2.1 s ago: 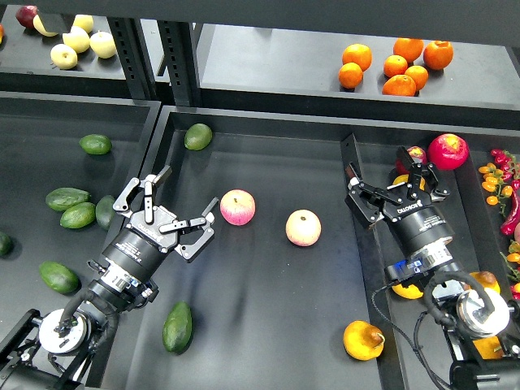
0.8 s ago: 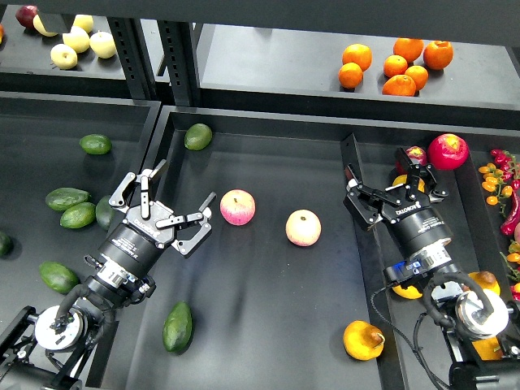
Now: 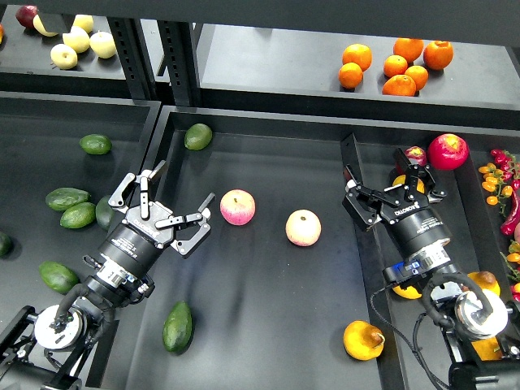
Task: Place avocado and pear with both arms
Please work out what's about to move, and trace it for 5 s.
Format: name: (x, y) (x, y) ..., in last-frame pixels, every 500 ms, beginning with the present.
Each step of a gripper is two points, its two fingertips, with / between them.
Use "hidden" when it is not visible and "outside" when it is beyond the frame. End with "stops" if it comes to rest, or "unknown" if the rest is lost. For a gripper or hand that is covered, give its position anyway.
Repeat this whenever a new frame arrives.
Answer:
robot's left gripper: (177, 169)/(219, 201) (187, 159)/(226, 195) (177, 133)/(202, 183) (199, 176)/(194, 226) (198, 206)/(163, 233) (193, 234)/(150, 241) (198, 259)/(155, 256) (199, 275)/(157, 267) (182, 293)/(141, 284) (182, 306)/(140, 297) (184, 317)/(142, 307)
robot's right gripper: (394, 161)/(350, 174) (392, 161)/(348, 174) (390, 155)/(346, 169) (389, 135)/(344, 150) (392, 131)/(346, 145) (404, 115)/(357, 129) stops

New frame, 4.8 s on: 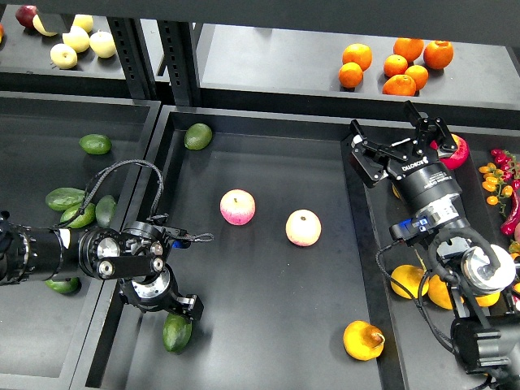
dark green avocado: (177, 327) (177, 328) (174, 329) (175, 317) (157, 249) (96, 206) (42, 218) (32, 265) (36, 288) (42, 311) (42, 317)
robot's left gripper: (181, 310)/(139, 302) (184, 322)/(143, 314) (174, 320)/(169, 320) (172, 296)/(168, 296) (163, 235)/(158, 236) (95, 196)/(89, 200) (27, 211)/(21, 215) (22, 257)/(16, 263) (27, 292)/(20, 300) (36, 311)/(27, 321) (41, 307)/(19, 329)
robot's right gripper: (404, 115)/(357, 129) (404, 115)/(357, 129) (404, 115)/(357, 129) (403, 118)/(356, 132) (398, 120)/(351, 135) (397, 121)/(351, 136) (393, 122)/(347, 137) (392, 122)/(347, 137) (388, 122)/(342, 138) stops

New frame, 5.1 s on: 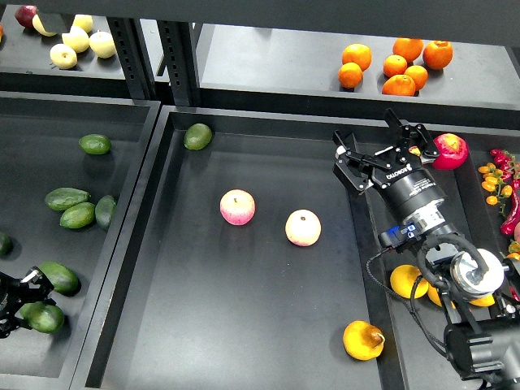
robot's left gripper: (42, 306)/(18, 330) (44, 302)/(13, 333) (23, 250)/outside (42, 165)/(39, 210) (89, 123)/(106, 168) (119, 124)/(150, 160) (135, 156)/(170, 183) (143, 147)/(181, 170) (141, 164)/(180, 187) (142, 174)/(181, 197) (141, 177)/(180, 200)
robot's right gripper: (385, 123)/(340, 140) (386, 124)/(340, 140) (384, 125)/(338, 142) (380, 128)/(335, 145) (365, 133)/(321, 153) (377, 146)/(343, 183) (360, 199)/(354, 249) (371, 213)/(388, 260) (387, 241)/(417, 276) (367, 266)/(403, 292) (353, 289)/(392, 310)

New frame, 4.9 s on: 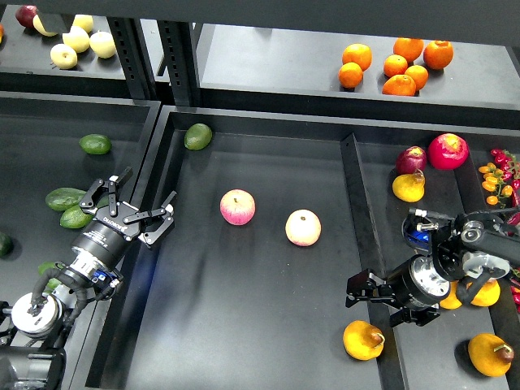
yellow pear: (363, 340) (363, 340) (363, 340) (363, 340) (360, 318) (355, 283) (367, 269) (419, 303) (449, 341) (444, 354) (443, 357)
robot's left gripper: (141, 176)/(180, 199) (141, 178)/(180, 202) (140, 177)/(180, 200) (139, 177)/(179, 201) (138, 180)/(178, 203) (138, 181)/(178, 205) (139, 185)/(179, 209) stops
robot's right gripper: (352, 288)/(390, 309) (354, 299)/(394, 317) (354, 308)/(390, 322) (357, 314)/(385, 326) (361, 322)/(371, 327) (350, 295)/(359, 301) (386, 231)/(393, 240) (450, 268)/(458, 277) (463, 323)/(473, 333) (451, 335)/(465, 349) (447, 318)/(482, 356)

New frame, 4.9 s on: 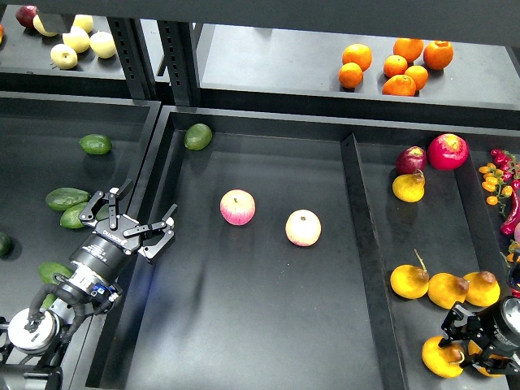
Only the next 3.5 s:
robot's left gripper: (142, 187)/(181, 211) (142, 188)/(181, 212) (144, 191)/(183, 215) (144, 194)/(182, 218) (152, 206)/(190, 231) (152, 214)/(189, 239) (153, 220)/(190, 245) (167, 201)/(203, 228)
robot's right gripper: (446, 320)/(481, 358) (467, 279)/(500, 318) (385, 211)/(390, 258) (336, 176)/(315, 221) (329, 156)/(291, 189) (376, 168)/(333, 191) (374, 186)/(333, 204) (368, 179)/(326, 198)

